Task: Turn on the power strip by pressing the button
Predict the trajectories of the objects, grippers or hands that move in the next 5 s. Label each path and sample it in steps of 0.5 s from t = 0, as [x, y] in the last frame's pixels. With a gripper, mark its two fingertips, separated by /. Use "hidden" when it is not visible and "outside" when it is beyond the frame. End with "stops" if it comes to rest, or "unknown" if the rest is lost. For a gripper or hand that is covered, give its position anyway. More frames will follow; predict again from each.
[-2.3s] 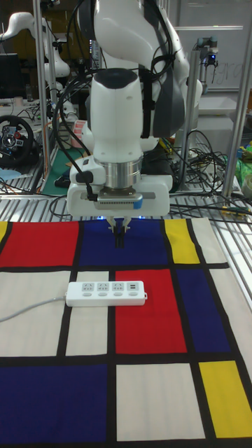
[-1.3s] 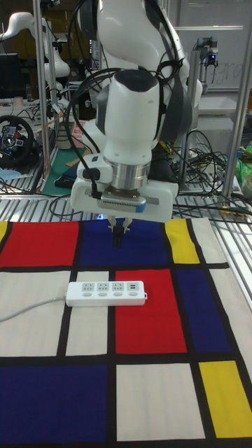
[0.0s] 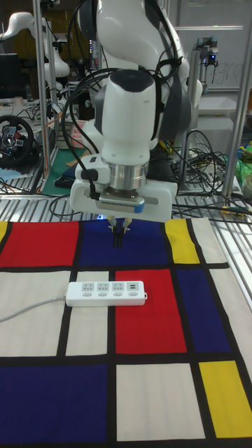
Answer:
robot gripper: [115, 246]/[120, 247] [115, 247]/[120, 247] [116, 247]/[120, 247] [116, 247]/[120, 247] [116, 247]/[121, 247] [116, 246]/[121, 247] [117, 246]/[122, 246] [117, 247]/[122, 248] [117, 248]/[122, 249] [117, 252]/[122, 253] [115, 267]/[119, 268]

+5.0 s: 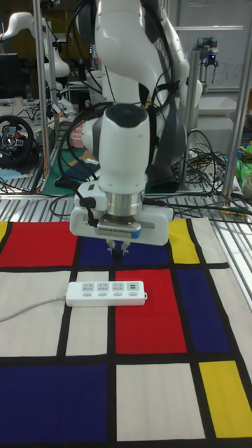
robot gripper: [115, 267]/[119, 268] [112, 273]/[116, 273] [110, 276]/[114, 276] [108, 275]/[112, 276] [106, 275]/[110, 275] [104, 275]/[108, 275] [102, 275]/[106, 276] [103, 275]/[107, 275] [103, 275]/[107, 275] [102, 275]/[106, 275] [94, 276]/[98, 276]

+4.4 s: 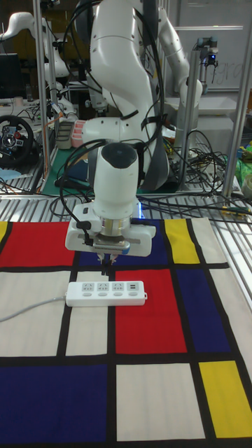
robot gripper: [103, 274]/[108, 275] [96, 276]/[100, 276] [88, 277]/[92, 278] [82, 280]/[86, 280] [82, 284]/[86, 284] [83, 289]/[87, 289] [83, 290]/[87, 290] [83, 290]/[87, 290] [83, 292]/[87, 292] [83, 295]/[87, 295] [83, 297]/[87, 297]

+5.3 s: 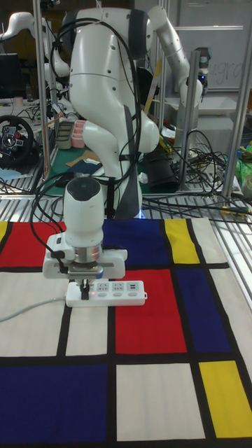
robot gripper: [83, 299]/[87, 299] [82, 300]/[86, 300] [81, 300]/[85, 300] [82, 295]/[86, 295] [82, 290]/[86, 290] [82, 291]/[86, 291] [83, 293]/[86, 293] [83, 295]/[87, 295] [85, 287]/[89, 287] [85, 282]/[89, 282] [84, 276]/[88, 276]

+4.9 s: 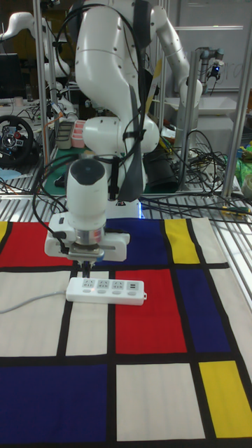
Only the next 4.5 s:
robot gripper: [84, 277]/[88, 277] [82, 273]/[86, 273] [80, 269]/[84, 270] [78, 269]/[83, 269] [81, 267]/[85, 267] [83, 263]/[87, 263] [85, 259]/[90, 260] [88, 255]/[92, 256] [89, 254]/[94, 255] [89, 254]/[94, 254]

